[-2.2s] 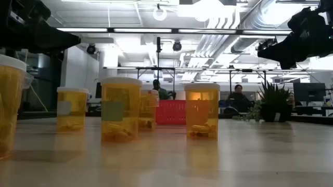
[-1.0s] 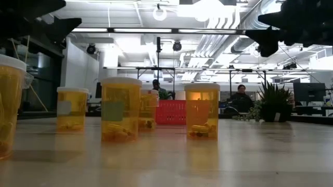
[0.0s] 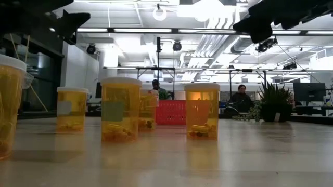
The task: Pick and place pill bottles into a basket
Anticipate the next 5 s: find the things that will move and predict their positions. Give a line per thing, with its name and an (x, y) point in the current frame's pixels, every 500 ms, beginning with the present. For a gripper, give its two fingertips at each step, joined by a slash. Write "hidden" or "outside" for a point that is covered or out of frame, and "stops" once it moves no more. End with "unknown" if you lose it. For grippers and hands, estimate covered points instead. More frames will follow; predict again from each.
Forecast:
robot's right gripper: (249, 13)/(234, 28) (237, 34)/(220, 47) (212, 54)/(202, 66) (211, 53)/(197, 67) (211, 76)/(194, 81) (207, 99)/(192, 97) (202, 103)/(187, 102) (201, 105)/(187, 104) (204, 107)/(188, 106) (202, 105)/(189, 106) (198, 117)/(186, 116)

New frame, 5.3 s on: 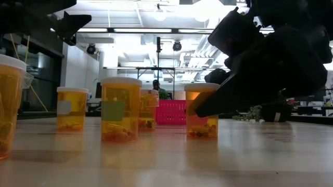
amber pill bottle with white cap: (202, 111) (200, 110) (187, 87) (182, 69) (189, 87) (190, 94) (192, 97) (192, 98) (191, 100) (191, 102) (194, 107)
robot's right gripper: (196, 115)/(185, 114) (191, 113)/(185, 113) (177, 83)/(175, 88) (174, 69)/(176, 71) (182, 87)/(185, 87) (183, 97)/(186, 97) (185, 100)/(189, 100) (184, 100)/(189, 100) (183, 102)/(188, 103) (184, 104)/(189, 105) (184, 105)/(190, 106)

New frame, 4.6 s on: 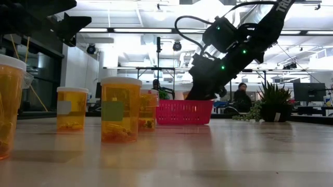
amber pill bottle with white cap: (191, 103) (195, 108) (194, 110) stops
robot's right gripper: (184, 104)/(189, 105) (184, 106)/(191, 107) (183, 104)/(189, 105) (181, 89)/(187, 92) (185, 53)/(183, 60) (166, 57)/(165, 67) (140, 79)/(143, 82) (143, 87)/(145, 89) (143, 95)/(145, 95) (140, 102)/(143, 102) (136, 101)/(140, 102)

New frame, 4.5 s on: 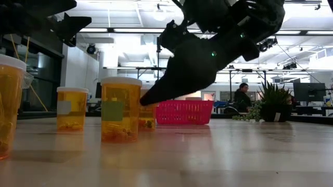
amber pill bottle with red-printed cap: (147, 110) (147, 110) (147, 110) (146, 109) (150, 77) (160, 74) (172, 82) (174, 84) (174, 87) (174, 95) (174, 103)
robot's right gripper: (140, 102)/(143, 102) (136, 101)/(140, 102) (136, 101)/(140, 102) (137, 101)/(140, 102) (139, 66)/(143, 71) (159, 62)/(163, 64) (168, 78)/(173, 79) (168, 79)/(174, 81) (169, 82)/(174, 84) (167, 96)/(172, 97) (167, 97)/(172, 98)

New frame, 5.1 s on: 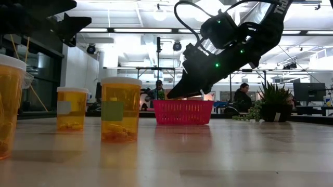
robot's left gripper: (91, 20)/(74, 3) (91, 20)/(74, 2) (91, 20)/(74, 2) (91, 20)/(74, 3) (91, 20)/(74, 3) (90, 25)/(72, 9) (90, 24)/(72, 8) (90, 25)/(73, 8) (92, 27)/(77, 14) (104, 33)/(86, 18) (105, 34)/(83, 14)
robot's right gripper: (167, 97)/(172, 98) (168, 98)/(173, 99) (167, 97)/(173, 98) (172, 53)/(175, 60) (205, 20)/(200, 31) (233, 29)/(225, 36) outside outside (259, 9)/(248, 16) (252, 21)/(244, 26) (252, 24)/(243, 29)

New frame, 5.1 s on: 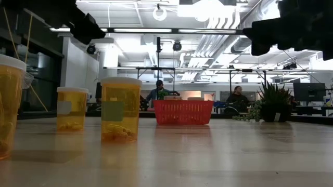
amber pill bottle with white label: (72, 109) (72, 109) (72, 109) (72, 109) (72, 109) (72, 109) (72, 109) (72, 109) (72, 109) (70, 109) (95, 80)
robot's left gripper: (105, 35)/(83, 16) (93, 49)/(60, 33) (91, 75)/(63, 66) (90, 82)/(64, 77) (91, 80)/(66, 75) (96, 88)/(72, 86) (91, 94)/(67, 94) (90, 100)/(64, 102) (91, 100)/(66, 101) (87, 100)/(67, 101) (108, 73)/(90, 71)
robot's right gripper: (252, 25)/(243, 30) (252, 28)/(243, 33) (252, 32)/(243, 37) (251, 34)/(243, 38) (251, 34)/(243, 39) (251, 36)/(243, 40) stops

